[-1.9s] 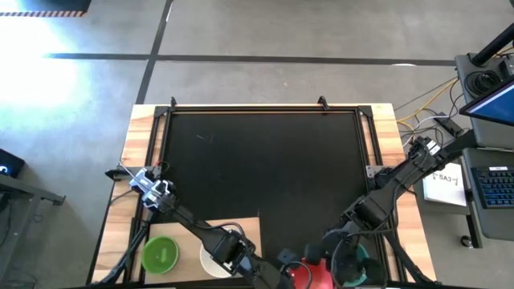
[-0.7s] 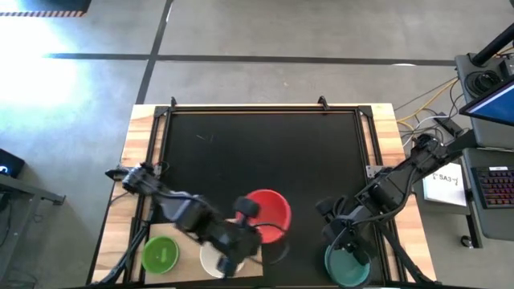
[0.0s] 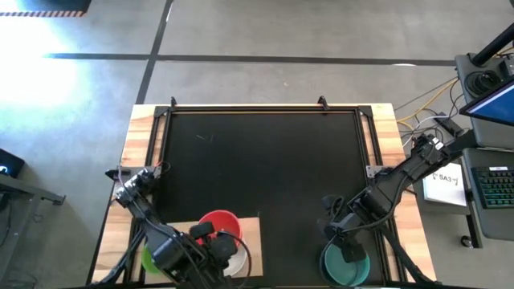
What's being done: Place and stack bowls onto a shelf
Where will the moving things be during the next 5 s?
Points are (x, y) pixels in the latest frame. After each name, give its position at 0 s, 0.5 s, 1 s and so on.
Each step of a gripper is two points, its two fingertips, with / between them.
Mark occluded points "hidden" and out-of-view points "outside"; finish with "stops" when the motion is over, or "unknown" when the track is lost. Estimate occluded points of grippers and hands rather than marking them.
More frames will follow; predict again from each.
red bowl: (219, 232) (218, 242) (222, 247) stops
teal bowl: (347, 263) (347, 263) (347, 263) (347, 263) (347, 263) (347, 263) (346, 258) (344, 244) (334, 257) (321, 275) (312, 285)
left gripper: (219, 244)/(220, 249) (220, 254)/(222, 258) (224, 258)/(226, 262) (223, 257)/(226, 263) (223, 256)/(227, 264) (222, 255)/(229, 264) (222, 253)/(230, 265) (222, 253)/(232, 266) (232, 259)/(236, 274) (243, 266)/(242, 284) (257, 265)/(250, 286)
right gripper: (325, 228)/(337, 244) (325, 229)/(338, 244) (325, 231)/(338, 247) (325, 240)/(339, 253) (327, 250)/(337, 257) (329, 260)/(335, 261) (330, 263)/(334, 260) (330, 253)/(334, 251) (331, 262)/(335, 262) (333, 276)/(337, 278) (330, 284)/(334, 287)

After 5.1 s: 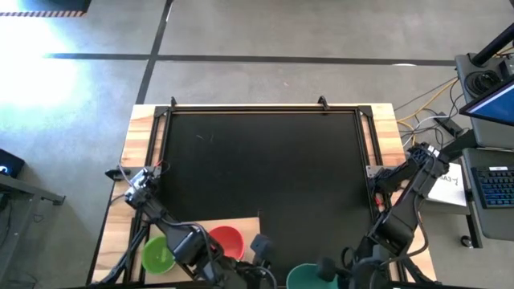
teal bowl: (310, 286) (299, 275) (294, 272) (293, 271) (293, 270) (291, 268) (288, 261) (273, 232) (230, 213) (223, 236) (223, 244)
left gripper: (260, 264)/(252, 286) (273, 263)/(261, 285) (279, 263)/(267, 284) (280, 265)/(270, 280) (278, 268)/(273, 275) (276, 269)/(272, 273) (273, 263)/(270, 267) (261, 236)/(258, 241) (227, 226)/(227, 231) (223, 247)/(225, 252) (224, 254)/(226, 259)
right gripper: (329, 285)/(333, 287) (319, 272)/(322, 275) (314, 268)/(318, 271) (313, 266)/(317, 269) (312, 263)/(319, 272) (309, 259)/(318, 273) (309, 248)/(319, 263) (326, 210)/(334, 225) (343, 191)/(349, 204) (346, 186)/(351, 199) (344, 180)/(346, 191)

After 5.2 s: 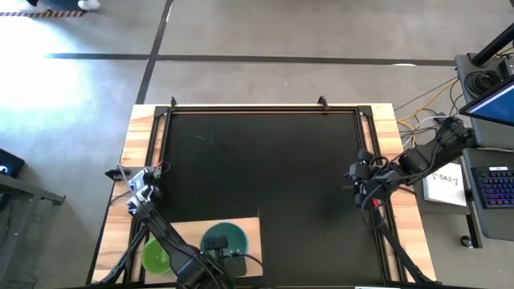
left gripper: (225, 256)/(226, 261) (225, 259)/(227, 264) (225, 261)/(228, 267) (223, 257)/(232, 267) (223, 243)/(238, 260) (224, 223)/(242, 234) (220, 206)/(234, 216) (207, 181)/(218, 191) (192, 154)/(200, 163) (198, 163)/(202, 174) (204, 164)/(206, 176)
right gripper: (343, 177)/(343, 188) (345, 172)/(345, 183) (345, 169)/(346, 180) (341, 171)/(341, 182) (333, 176)/(333, 186) (326, 178)/(326, 189) stops

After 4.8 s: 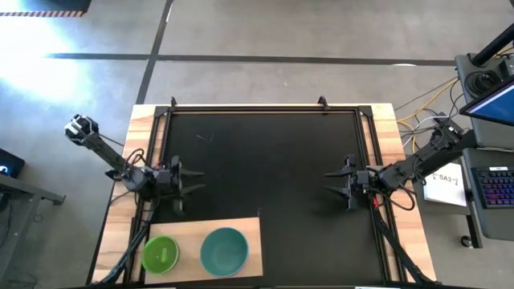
left gripper: (204, 173)/(206, 185) (203, 154)/(206, 165) (196, 129)/(202, 137) (181, 112)/(188, 116) (180, 119)/(188, 124) stops

